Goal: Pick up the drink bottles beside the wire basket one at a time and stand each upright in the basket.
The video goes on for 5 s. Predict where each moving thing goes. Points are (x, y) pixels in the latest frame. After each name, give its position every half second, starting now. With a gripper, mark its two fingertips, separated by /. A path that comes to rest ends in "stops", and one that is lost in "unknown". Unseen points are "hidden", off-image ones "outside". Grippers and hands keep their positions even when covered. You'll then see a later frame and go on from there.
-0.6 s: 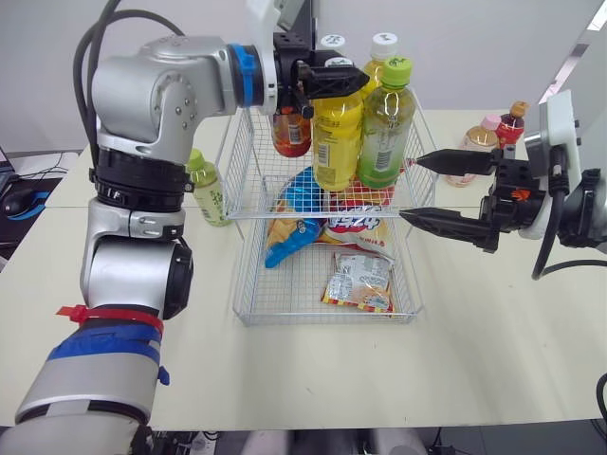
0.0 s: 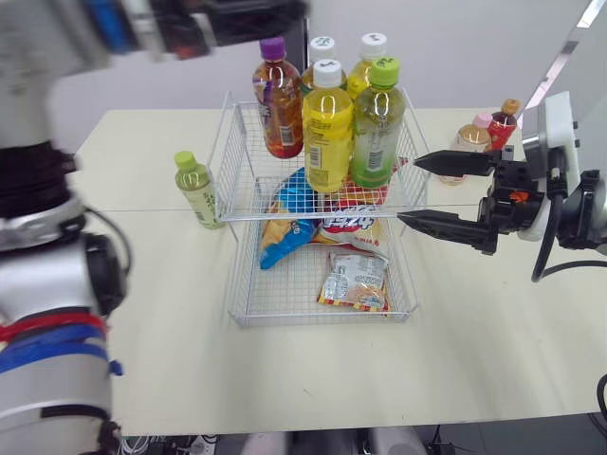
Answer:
green plum tea bottle with pale green label: (208, 189) (208, 189) (208, 189) (208, 189) (208, 189) (208, 189) (208, 189) (208, 189) (207, 191) (160, 151) (144, 83)
left gripper: (309, 9)/(283, 0) (200, 103)/(159, 89) (159, 158)/(111, 146) (196, 157)/(149, 151) (195, 158)/(148, 153) (208, 155)/(162, 151) (219, 154)/(177, 151) (217, 155)/(184, 154) (212, 158)/(185, 158) (164, 110)/(129, 102) (143, 20)/(108, 18)
right gripper: (396, 216)/(413, 162) (377, 221)/(391, 165) (373, 219)/(386, 163) (385, 211)/(402, 158) (390, 209)/(409, 156) (389, 211)/(407, 159) (388, 213)/(406, 161) (390, 215)/(408, 162) (395, 215)/(411, 162) (399, 208)/(418, 153) (410, 200)/(425, 145)

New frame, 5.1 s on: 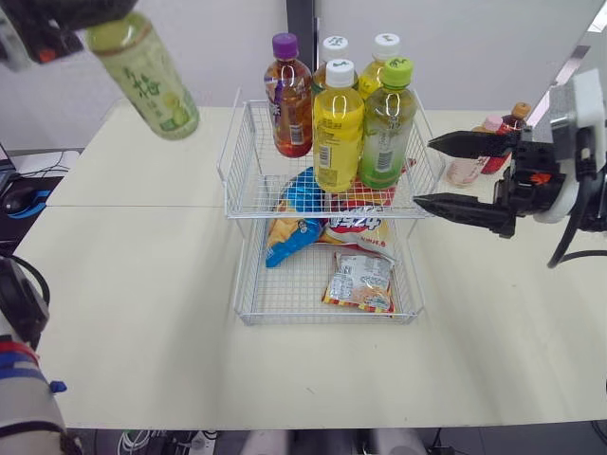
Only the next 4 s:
green plum tea bottle with pale green label: (143, 68) (216, 72) (265, 92) (284, 114) (285, 122) (277, 123) (278, 123) (283, 125) (288, 126)
left gripper: (140, 0)/(106, 0) (228, 0)/(200, 0) (285, 27)/(261, 15) (309, 65)/(285, 42) (310, 81)/(288, 56) (295, 75)/(271, 49) (251, 63)/(224, 40) (193, 134)/(153, 120) (135, 206)/(82, 200)
right gripper: (413, 198)/(427, 143) (422, 190)/(435, 133) (428, 184)/(442, 127) (430, 182)/(448, 126) (431, 180)/(451, 125) (431, 180)/(451, 125) (435, 183)/(456, 130) (455, 200)/(486, 158) (475, 217)/(516, 187)

